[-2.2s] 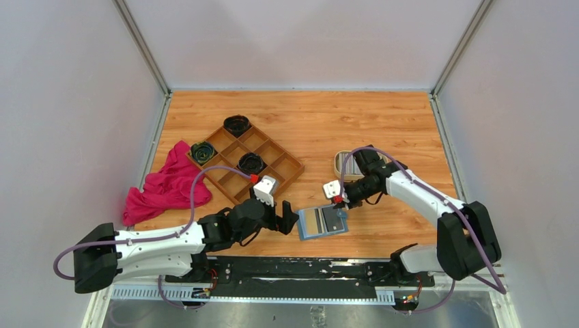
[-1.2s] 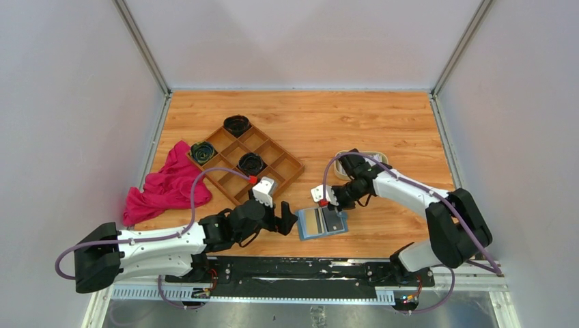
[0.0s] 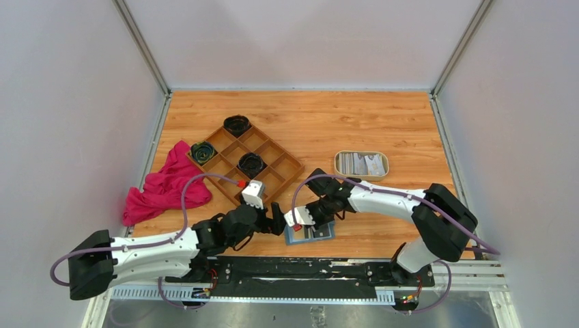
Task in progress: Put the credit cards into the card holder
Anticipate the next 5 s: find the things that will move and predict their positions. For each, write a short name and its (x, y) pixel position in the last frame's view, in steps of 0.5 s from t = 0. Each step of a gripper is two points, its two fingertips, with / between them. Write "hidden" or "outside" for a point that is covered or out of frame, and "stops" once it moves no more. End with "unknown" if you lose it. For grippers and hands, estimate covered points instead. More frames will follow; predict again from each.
robot's left gripper: (267, 210)/(289, 215) (268, 213)/(279, 214) (277, 224)/(281, 224) (285, 228)/(289, 228) (285, 228)/(290, 228) (281, 221)/(294, 225) (278, 216)/(297, 224) (277, 222)/(297, 229) (279, 224)/(298, 228) stops
robot's right gripper: (312, 222)/(312, 222) (308, 221)/(308, 221) (308, 223)/(308, 223) (304, 225)/(304, 225) (307, 219)/(307, 219) (332, 221)/(328, 206) (338, 232)/(333, 215) (334, 224)/(332, 210) stops

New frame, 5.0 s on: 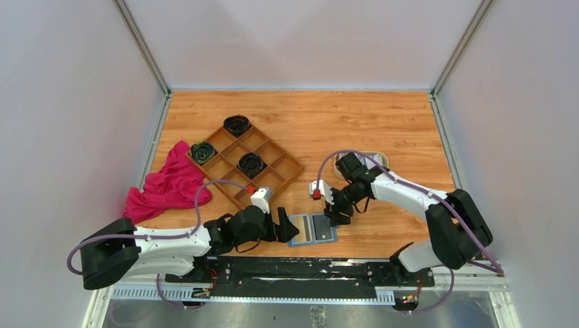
blue card holder: (312, 229) (312, 229) (314, 229) (317, 229) (320, 230) (327, 228) (336, 225) (340, 223) stops
robot's left gripper: (278, 227)/(298, 229) (277, 222)/(297, 225) (280, 222)/(297, 222) (289, 222)/(302, 220) (298, 225)/(306, 223) (311, 223)/(315, 220) (321, 219)/(326, 217) (328, 215)/(332, 214) (335, 216)/(338, 215) stops
robot's right gripper: (330, 225)/(329, 212) (331, 226)/(329, 215) (332, 221)/(331, 214) (333, 219)/(332, 214) (333, 219)/(332, 213) (333, 220)/(332, 213) (335, 214)/(335, 206) (339, 212)/(339, 207) (339, 214)/(340, 211) (346, 203)/(348, 195) (355, 215)/(354, 201)

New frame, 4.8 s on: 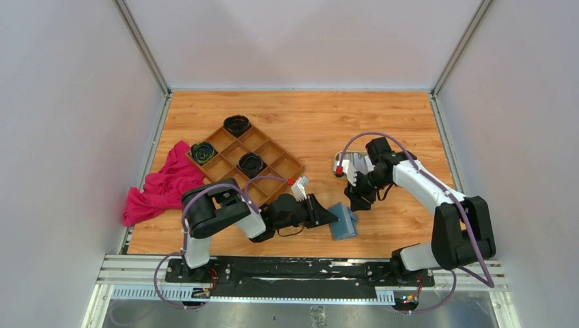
robot's right gripper: (352, 210)/(353, 199) (355, 218)/(351, 203) (352, 217)/(351, 214) (356, 213)/(356, 212) (353, 222)/(350, 210) (357, 211)/(360, 199) (356, 217)/(360, 207) (358, 210)/(358, 210) (337, 202)/(337, 202) (337, 212)/(337, 210) (337, 211)/(337, 209)

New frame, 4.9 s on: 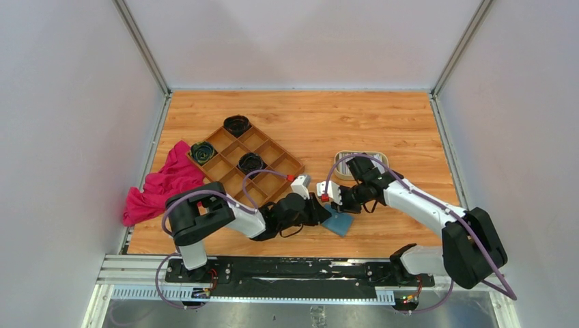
robot's right gripper: (337, 211)/(337, 209) (338, 214)/(338, 213) (339, 217)/(339, 210) (336, 217)/(335, 209) (336, 211)/(336, 208) (337, 209)/(337, 209) (339, 214)/(339, 214) (338, 216)/(338, 216) (338, 218)/(338, 218) (338, 220)/(338, 219) (348, 210)/(350, 198)

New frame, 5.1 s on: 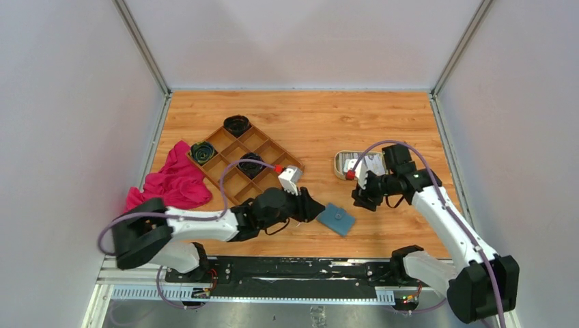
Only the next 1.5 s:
robot's left gripper: (317, 204)/(324, 206) (267, 176)/(288, 189) (249, 183)/(270, 196) (249, 184)/(270, 197)
robot's right gripper: (354, 204)/(357, 190) (365, 185)/(382, 160) (363, 187)/(382, 164) (367, 179)/(391, 162)

